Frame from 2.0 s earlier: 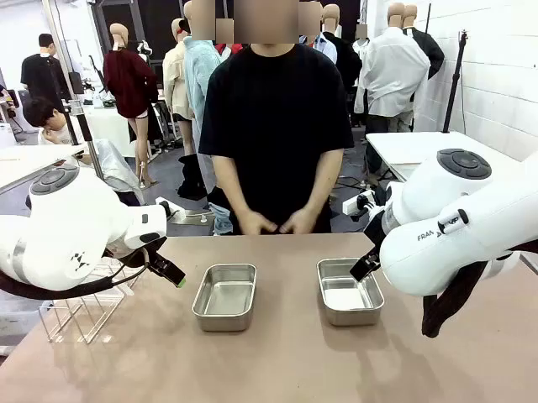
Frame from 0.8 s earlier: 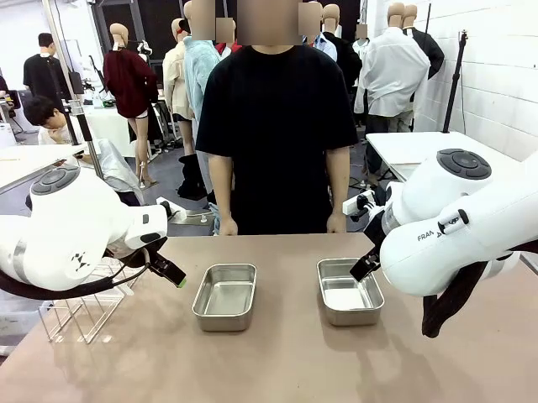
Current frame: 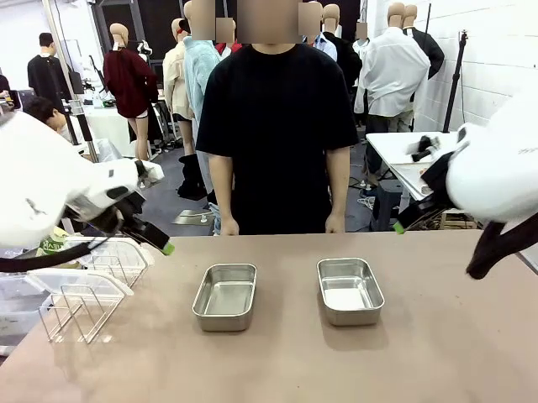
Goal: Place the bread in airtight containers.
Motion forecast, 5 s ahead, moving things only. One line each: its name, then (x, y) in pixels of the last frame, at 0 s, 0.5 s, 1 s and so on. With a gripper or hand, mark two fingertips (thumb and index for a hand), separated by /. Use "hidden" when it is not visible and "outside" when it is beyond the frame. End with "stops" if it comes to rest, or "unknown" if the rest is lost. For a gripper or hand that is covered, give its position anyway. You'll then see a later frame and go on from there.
perforated metal tray: (436, 178) (436, 178) (436, 178) (436, 178) (436, 178) (436, 177) (414, 176) (296, 202) (293, 202) (290, 202) (287, 203)
golden croissant: (436, 172) (436, 172) (436, 172) (436, 172) (436, 172) (436, 170) (418, 166) (303, 197) (301, 197) (298, 197) (296, 197)
golden croissant: hidden (445, 178) (445, 178) hidden hidden hidden (410, 172) (271, 198) (269, 198) stops
metal serving tongs: hidden (446, 187) (446, 187) hidden hidden hidden (405, 182) (238, 196) stops
hand on the left: (237, 238)/(230, 247) (238, 238)/(231, 247) (238, 238)/(231, 247) outside outside (412, 160)/(417, 164) (412, 160)/(418, 157) (222, 192)/(228, 192) (220, 191)/(228, 191) stops
hand on the right: (328, 234)/(335, 244) (328, 234)/(335, 244) (328, 234)/(335, 244) (377, 215)/(381, 225) (425, 196)/(426, 205) (445, 186)/(446, 196) (384, 184)/(381, 192) (351, 192)/(361, 195) stops
robot's left gripper: (170, 252)/(144, 240) (150, 239)/(133, 232) (153, 243)/(135, 237) stops
robot's right gripper: (430, 217)/(399, 229) (444, 214)/(416, 220) (438, 223)/(411, 230) stops

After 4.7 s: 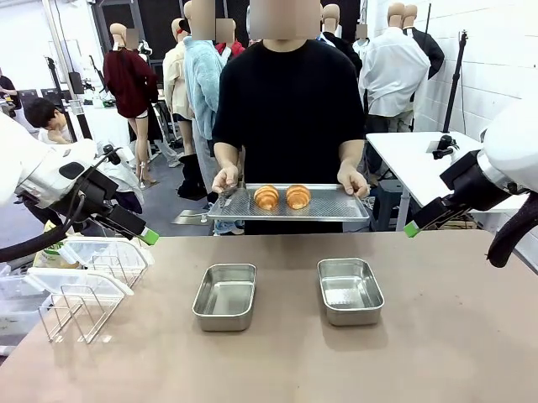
robot's left gripper: (154, 242)/(135, 236) (156, 242)/(136, 237) (192, 243)/(162, 248) (190, 269)/(154, 274) (199, 283)/(163, 285) (203, 279)/(167, 280) (206, 277)/(171, 279) (218, 282)/(184, 282) (218, 292)/(184, 290) (216, 292)/(188, 291) (208, 296)/(196, 295)
robot's right gripper: (435, 225)/(408, 232) (434, 218)/(405, 226) (409, 241)/(371, 247) (398, 264)/(361, 269) (400, 281)/(363, 285) (402, 280)/(364, 282) (402, 278)/(364, 279) (399, 283)/(361, 283) (397, 288)/(360, 288) (390, 291)/(361, 291) (379, 293)/(370, 293)

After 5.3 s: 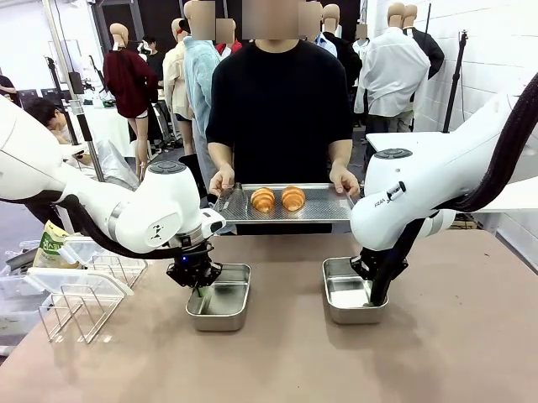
stainless steel container: (219, 297) (219, 297) (219, 272) (214, 232) stops
stainless steel container: (355, 290) (355, 290) (372, 272) (393, 227) stops
metal serving tongs: (233, 198) (233, 199) (234, 199) (234, 197) (234, 197) (235, 196) (237, 190) (243, 175) (257, 168) (285, 174) (309, 177)
hand on the left: (215, 194)/(225, 190) (215, 195)/(225, 191) (216, 194)/(226, 191) (215, 192)/(225, 190) (215, 192)/(225, 190) (215, 191)/(225, 189) (216, 191)/(226, 189) (219, 190)/(229, 188) (222, 189)/(231, 187) stops
hand on the right: (340, 192)/(352, 195) (340, 193)/(352, 196) (340, 192)/(352, 195) (341, 191)/(353, 193) (341, 190)/(353, 193) (341, 189)/(353, 192) (323, 182)/(335, 186) (280, 165)/(288, 172) (264, 157)/(271, 166) (287, 164)/(299, 172) (308, 168)/(321, 174)
robot's left gripper: (203, 295)/(200, 295) (202, 295)/(200, 295) (202, 273)/(201, 273) (197, 229)/(196, 229) stops
robot's right gripper: (375, 291)/(374, 291) (375, 292)/(374, 292) (391, 276)/(390, 276) (414, 228)/(413, 228) stops

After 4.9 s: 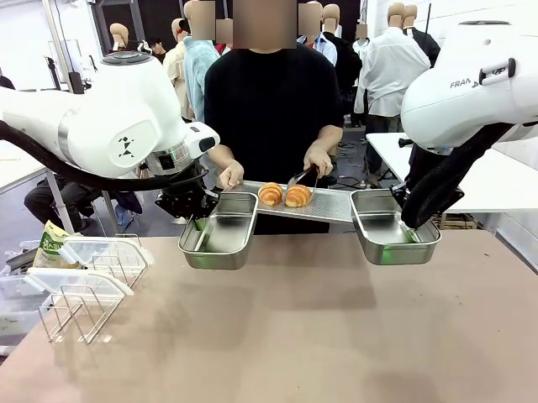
stainless steel container: (393, 228) (393, 228) (393, 228) (393, 228) (393, 228) (393, 228) (393, 228) (393, 228) (393, 228) (392, 233) (389, 242)
perforated metal tray: (292, 202) (294, 199) (301, 201) (304, 199) (307, 197) (306, 195) (288, 195) (277, 197) (275, 191) (277, 186) (280, 185)
golden croissant: (298, 196) (304, 179) (367, 171) (374, 203) (380, 219) (388, 228) (388, 228) (388, 228) (388, 228) (386, 233) (383, 243)
golden croissant: (270, 194) (271, 193) (279, 196) (282, 195) (284, 193) (283, 191) (265, 191) (254, 193) (252, 188) (255, 182) (258, 180)
metal serving tongs: (308, 179) (314, 169) (363, 149) (367, 165) (366, 153) (355, 118) (315, 163) (293, 184) (292, 179) (296, 174) (300, 173)
hand on the left: (224, 187)/(234, 185) (224, 188)/(234, 186) (230, 191)/(238, 188) (230, 191)/(239, 189) (231, 191)/(240, 189) (230, 191)/(239, 188) (214, 189)/(224, 187) (203, 190)/(212, 187) (203, 186)/(212, 183) (208, 181)/(217, 178) (212, 178)/(222, 176)
hand on the right: (306, 170)/(320, 176) (314, 160)/(326, 167) (349, 136)/(369, 139) (350, 147)/(372, 149) (347, 131)/(372, 136) (339, 107)/(361, 113) (311, 156)/(328, 162) (291, 177)/(307, 183) (291, 172)/(307, 179) (297, 168)/(312, 174) (301, 167)/(316, 173)

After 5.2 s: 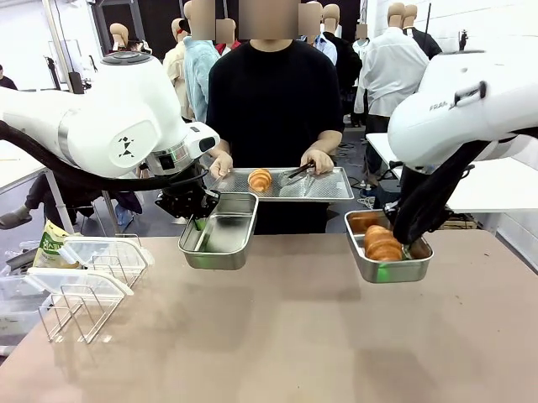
stainless steel container: (388, 246) (372, 253) (372, 284) (370, 294) stops
perforated metal tray: (281, 185) (280, 185) (280, 185) (281, 185) (281, 186) (281, 185) (281, 185) (281, 184) (281, 187) (282, 191) (282, 196)
golden croissant: (382, 247) (368, 254) (367, 285) (365, 294) (363, 295) (357, 297) stops
metal serving tongs: (301, 173) (301, 173) (301, 173) (301, 173) (301, 174) (301, 174) (301, 173) (301, 172) (300, 169) (299, 165) (293, 163)
hand on the right: (303, 166)/(318, 173) (302, 166)/(317, 173) (302, 166)/(317, 173) (302, 166)/(317, 174) (302, 167)/(317, 175) (302, 167)/(317, 174) (302, 166)/(317, 174) (302, 165)/(317, 173) (301, 161)/(316, 170) (301, 158)/(315, 166) (297, 154)/(310, 164)
robot's right gripper: (408, 247)/(406, 247) (391, 254)/(390, 254) (389, 284)/(388, 284) (387, 295)/(386, 295) (392, 295)/(379, 294) (402, 291)/(371, 290) (405, 292)/(368, 290) (405, 289)/(369, 287) (406, 287)/(369, 285) (432, 231)/(391, 228) (442, 213)/(400, 209)

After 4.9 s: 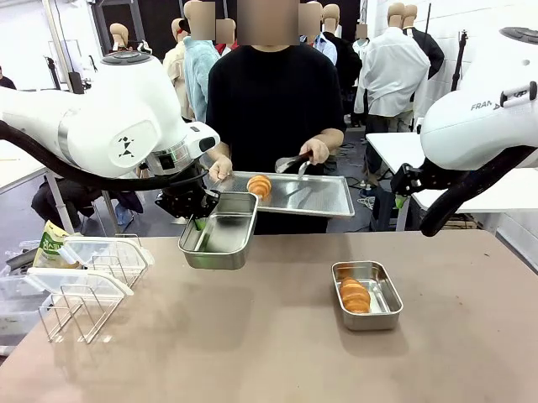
perforated metal tray: (282, 194) (279, 203) (281, 203) (279, 203) (277, 203) (273, 203) (275, 201) (281, 190) (272, 188) (272, 184) (276, 181)
golden croissant: (259, 186) (256, 192) (257, 191) (248, 197) (236, 205) (229, 234) stops
metal serving tongs: (298, 162) (277, 167) (272, 170) (263, 170) (252, 170) (245, 176) (266, 134) (307, 175) (295, 176) (296, 173) (302, 170)
hand on the left: (214, 181)/(223, 178) (219, 182)/(228, 181) (220, 182)/(229, 181) (217, 182)/(226, 180) (214, 182)/(223, 180) (211, 181)/(219, 180) (212, 180)/(221, 178) (212, 178)/(221, 176) (203, 180)/(211, 178) (203, 178)/(211, 175) (207, 174)/(215, 172)
hand on the right: (301, 154)/(314, 164) (280, 154)/(293, 165) (278, 159)/(290, 167) (269, 152)/(284, 160) (260, 143)/(277, 151) (249, 146)/(268, 155) (281, 118)/(295, 128) (303, 166)/(320, 172) (291, 167)/(308, 174) (291, 165)/(309, 172) (297, 162)/(314, 169)

